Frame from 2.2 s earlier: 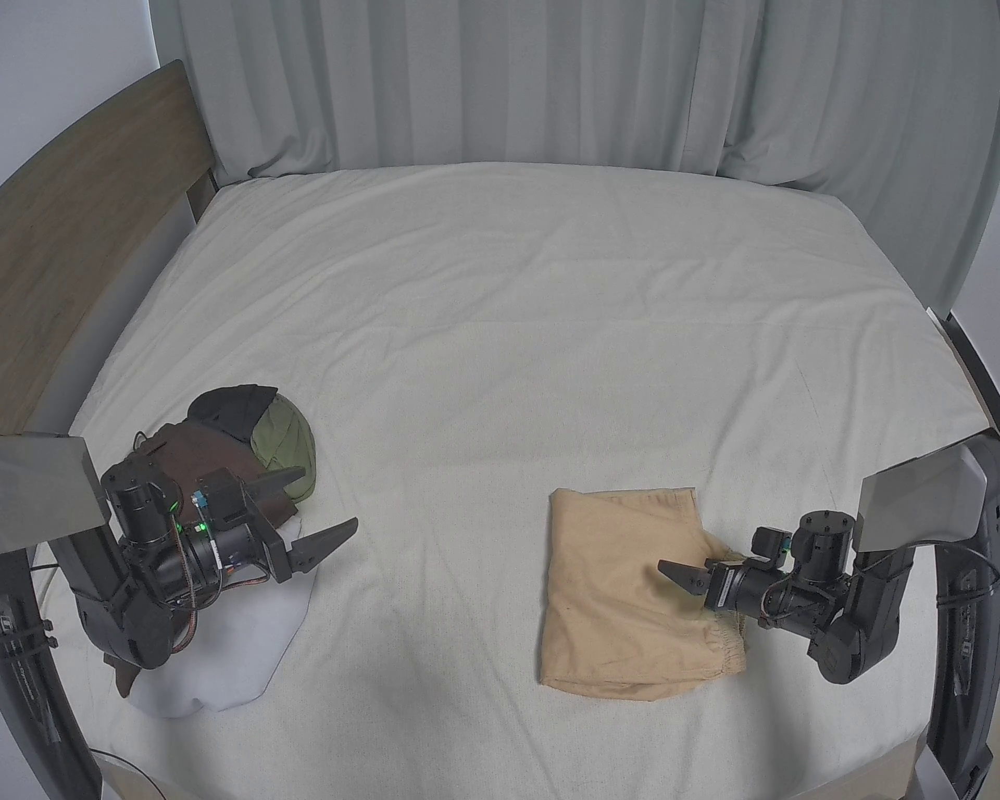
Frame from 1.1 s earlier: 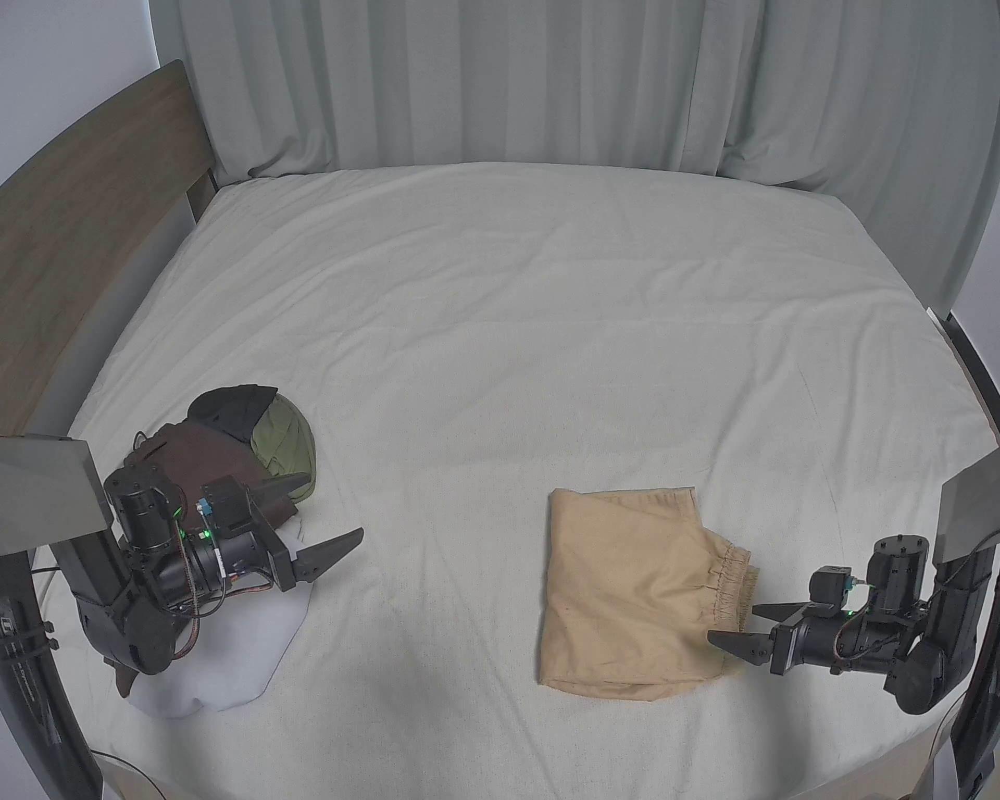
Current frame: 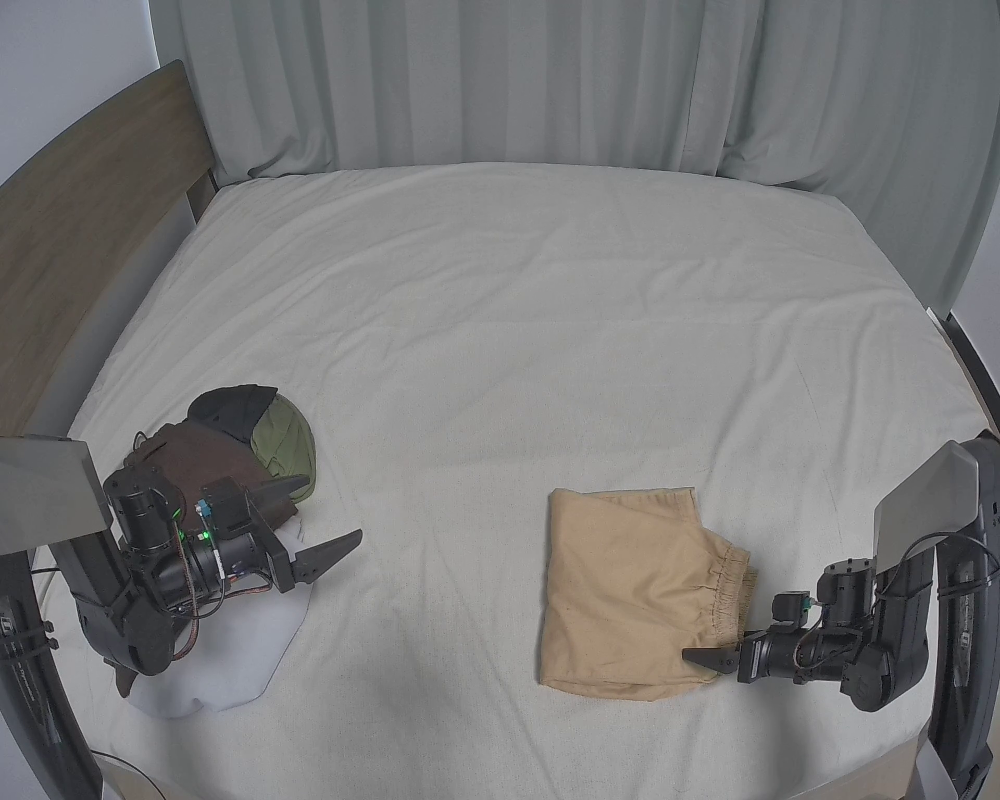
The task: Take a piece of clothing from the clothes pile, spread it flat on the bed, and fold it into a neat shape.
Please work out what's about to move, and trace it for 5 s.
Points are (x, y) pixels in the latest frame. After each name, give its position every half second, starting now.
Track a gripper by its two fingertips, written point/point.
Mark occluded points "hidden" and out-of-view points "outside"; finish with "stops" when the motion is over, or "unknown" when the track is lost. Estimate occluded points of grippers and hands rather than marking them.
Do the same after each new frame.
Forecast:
tan shorts: (637, 595) (642, 594) (643, 593) (639, 589) (637, 586) (635, 586) (633, 585) (629, 582) (614, 576) (600, 541) (581, 465)
robot's left gripper: (311, 482)/(360, 535) (311, 483)/(360, 536) (311, 483)/(360, 536) (311, 483)/(360, 536) (310, 482)/(360, 535) (311, 480)/(361, 534) (309, 479)/(359, 533) (308, 478)/(358, 532) (301, 475)/(351, 528) (292, 471)/(342, 523) (291, 471)/(342, 522)
robot's right gripper: (686, 650)/(728, 636) (685, 648)/(720, 636) (698, 645)/(707, 642) (692, 633)/(701, 628) (690, 618)/(697, 612) (683, 605)/(689, 597) (683, 599)/(689, 591) (681, 590)/(687, 581) (661, 578)/(666, 568) (650, 521)/(654, 514) (635, 427)/(639, 423)

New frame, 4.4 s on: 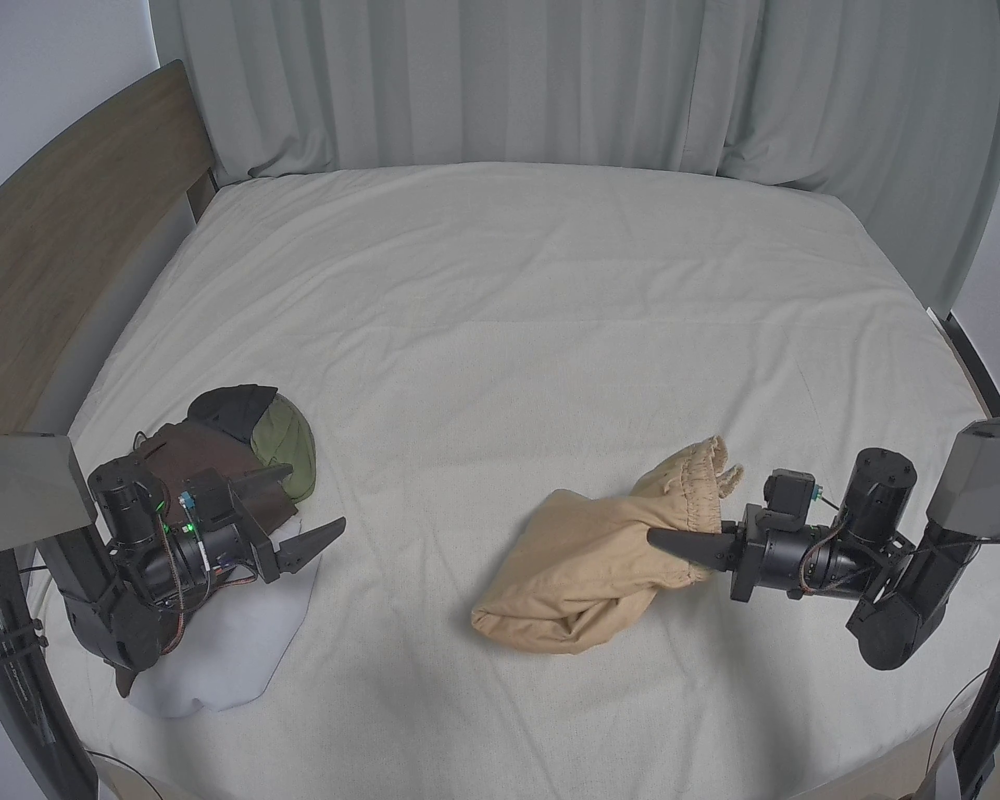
tan shorts: (603, 552) (584, 475) (562, 411) (553, 373) (553, 360) (552, 379) (551, 397) (548, 419) (548, 433) (550, 438) (553, 441)
robot's right gripper: (651, 531)/(656, 524) (638, 439)/(642, 434) (614, 377)/(617, 375) (597, 338)/(601, 340) (590, 313)/(593, 316) (584, 310)/(588, 313) (596, 331)/(600, 334) (596, 409)/(601, 410) (588, 454)/(594, 454) (584, 467)/(596, 467) (606, 472)/(631, 475)

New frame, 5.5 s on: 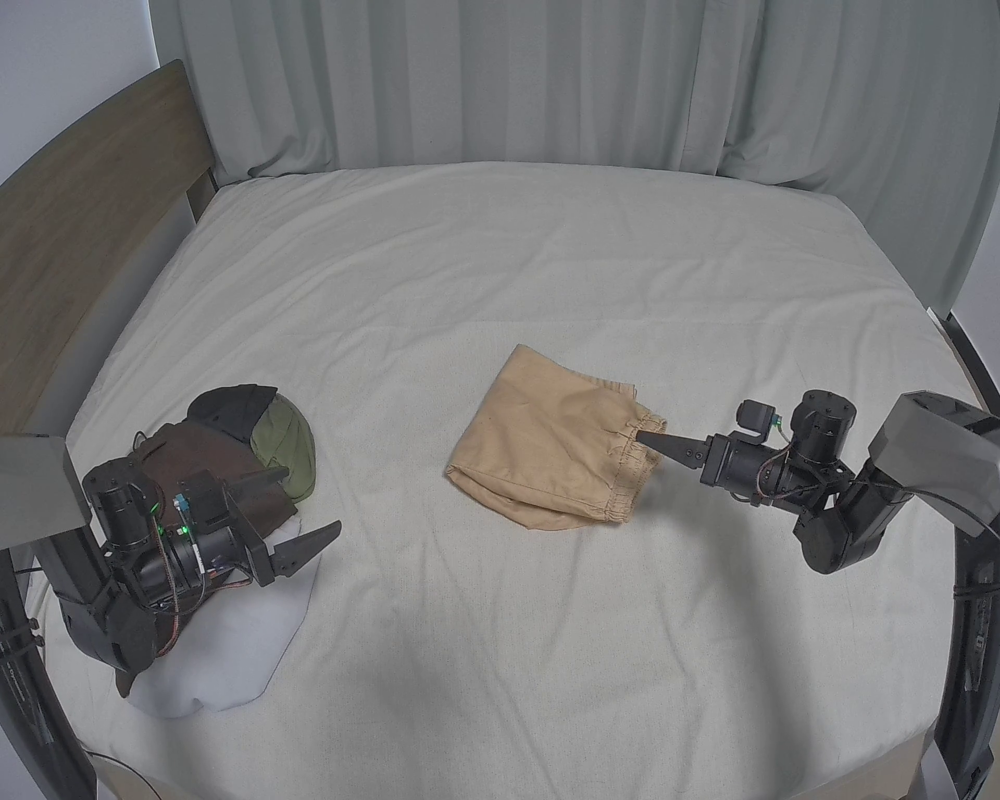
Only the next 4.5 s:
robot's left gripper: (289, 474)/(338, 526) (289, 473)/(339, 526) (289, 474)/(339, 527) (291, 467)/(341, 523) (320, 460)/(366, 551) (259, 445)/(313, 585) (143, 475)/(207, 599) (90, 609)/(162, 697) (66, 669)/(143, 729) (45, 670)/(115, 709)
robot's right gripper: (639, 433)/(663, 435) (591, 441)/(620, 441) (580, 470)/(610, 469) (604, 386)/(636, 383) (717, 347)/(759, 324) (940, 368)/(955, 321) (996, 634)/outside (943, 672)/(995, 607) (941, 670)/(994, 631) (941, 671)/(994, 633)

